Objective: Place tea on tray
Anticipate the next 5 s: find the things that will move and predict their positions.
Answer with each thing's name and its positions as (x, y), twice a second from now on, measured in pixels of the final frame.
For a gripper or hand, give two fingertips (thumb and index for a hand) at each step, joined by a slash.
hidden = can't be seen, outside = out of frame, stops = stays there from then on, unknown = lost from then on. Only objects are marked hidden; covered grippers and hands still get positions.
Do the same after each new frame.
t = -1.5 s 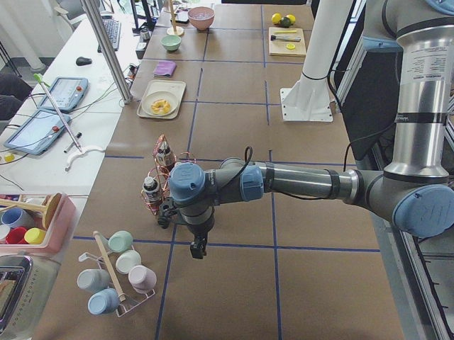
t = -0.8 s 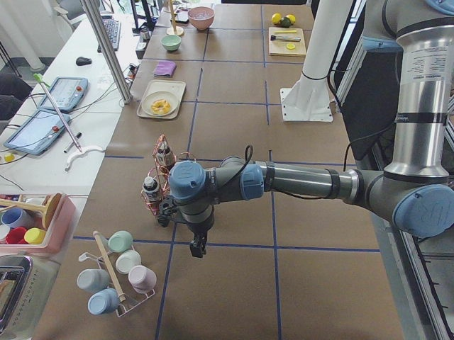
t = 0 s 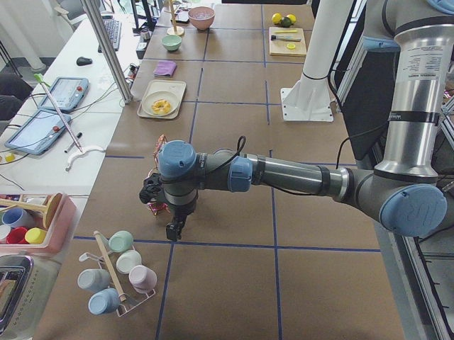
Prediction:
robot's left gripper: (178, 237)/(190, 213) (170, 225)/(185, 203) (177, 193)/(188, 172) (182, 172)/(189, 152) (175, 169)/(180, 149) (174, 171)/(178, 152) (175, 173)/(179, 155) (175, 176)/(178, 160) stops

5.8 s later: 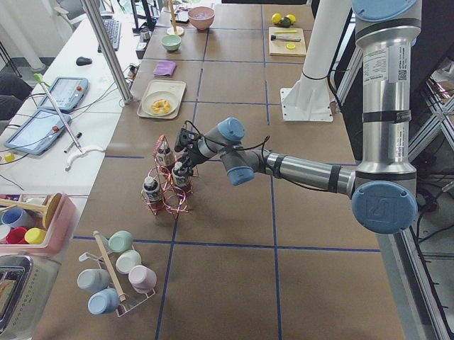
dark tea bottle with white cap: (182, 180) (182, 180) (182, 180) (182, 180) (182, 178) (179, 173) (177, 168) (178, 162) (181, 149) (184, 135) (190, 119)
robot's left gripper: (177, 173)/(179, 163) (177, 173)/(179, 162) (177, 173)/(179, 163) (177, 173)/(179, 164) (177, 170)/(178, 163) (176, 166)/(177, 159) (171, 160)/(173, 153) (170, 154)/(173, 146) (171, 150)/(173, 143) (174, 132)/(175, 124) (178, 110)/(179, 102)

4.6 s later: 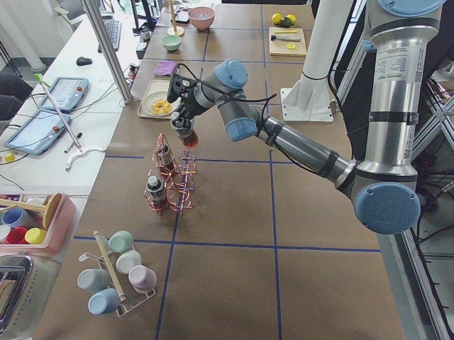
dark tea bottle with white cap: (185, 131) (192, 114) (199, 100) (206, 95) (205, 88) (205, 86) (205, 86) (206, 85) (207, 87) stops
robot's left gripper: (175, 124)/(176, 116) (179, 103)/(181, 96) (191, 89)/(192, 83) (201, 83)/(202, 78) (200, 75)/(201, 71) (201, 69)/(201, 65) (202, 68)/(202, 64) (203, 74)/(204, 70) (205, 78)/(206, 74) (206, 79)/(207, 71) (204, 71)/(206, 59)

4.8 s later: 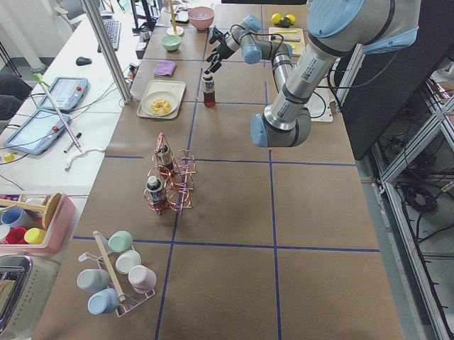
robot's left gripper: (206, 74)/(207, 63) (202, 79)/(204, 66) (202, 109)/(206, 96) (193, 151)/(200, 136) (182, 207)/(191, 185) (185, 223)/(193, 199) (186, 228)/(194, 203) stops
robot's right gripper: outside outside outside outside (215, 9)/(213, 5) (212, 34)/(211, 29) (208, 54)/(209, 47) (200, 73)/(202, 65) (202, 77)/(203, 68) (205, 79)/(206, 72) (205, 79)/(206, 74)

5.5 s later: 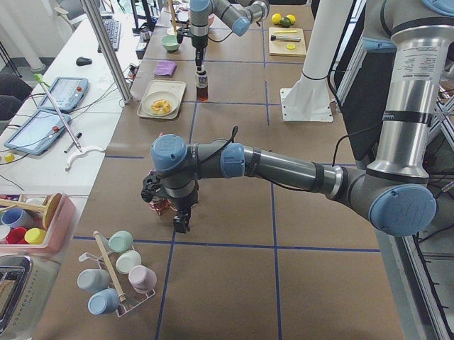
dark tea bottle with white cap: (201, 84) (182, 75) (174, 71) stops
robot's left gripper: (187, 229)/(195, 204) (187, 228)/(195, 203) (186, 227)/(194, 202) (186, 226)/(194, 201) (186, 226)/(194, 201) (186, 228)/(194, 203) (188, 231)/(195, 205) (192, 240)/(198, 214) (205, 253)/(210, 227) (211, 256)/(215, 230) (211, 256)/(215, 229)
robot's right gripper: (198, 72)/(199, 68) (176, 57)/(176, 53) (165, 59)/(166, 55) (166, 61)/(167, 58) (165, 62)/(166, 55) (161, 51)/(164, 41) (178, 40)/(178, 31) (202, 21)/(199, 13) (228, 7)/(224, 1) (240, 2)/outside (238, 3)/outside

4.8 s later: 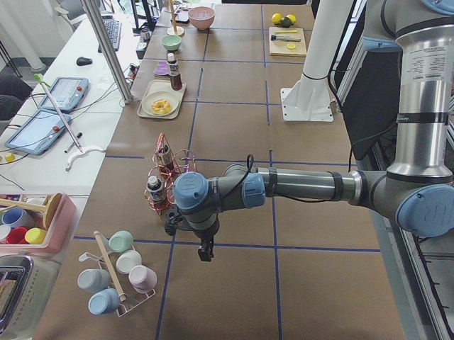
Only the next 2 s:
human hand: outside outside outside (15, 71)/(23, 72) (24, 68)/(31, 72)

